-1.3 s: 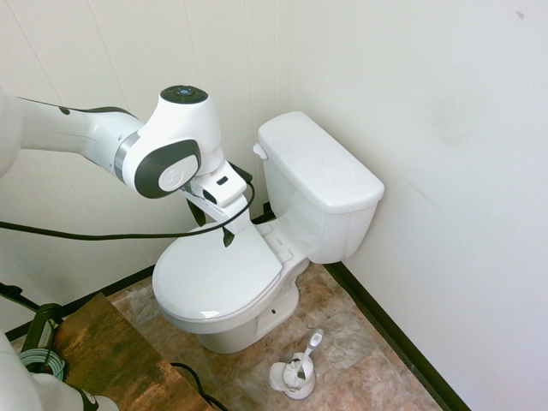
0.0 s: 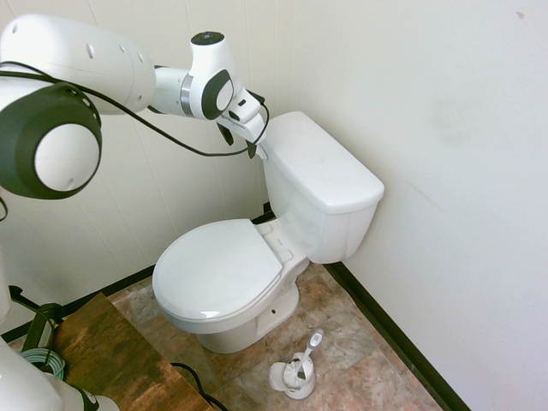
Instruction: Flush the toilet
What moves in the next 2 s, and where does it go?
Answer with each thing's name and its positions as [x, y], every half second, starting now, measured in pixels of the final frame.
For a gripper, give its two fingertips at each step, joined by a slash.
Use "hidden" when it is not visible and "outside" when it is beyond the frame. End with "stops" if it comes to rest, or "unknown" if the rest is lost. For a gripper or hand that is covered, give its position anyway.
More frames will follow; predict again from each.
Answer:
robot gripper: [231, 146]/[252, 158] [240, 141]/[256, 151] [247, 139]/[259, 148] [251, 143]/[259, 148] [256, 147]/[259, 149]

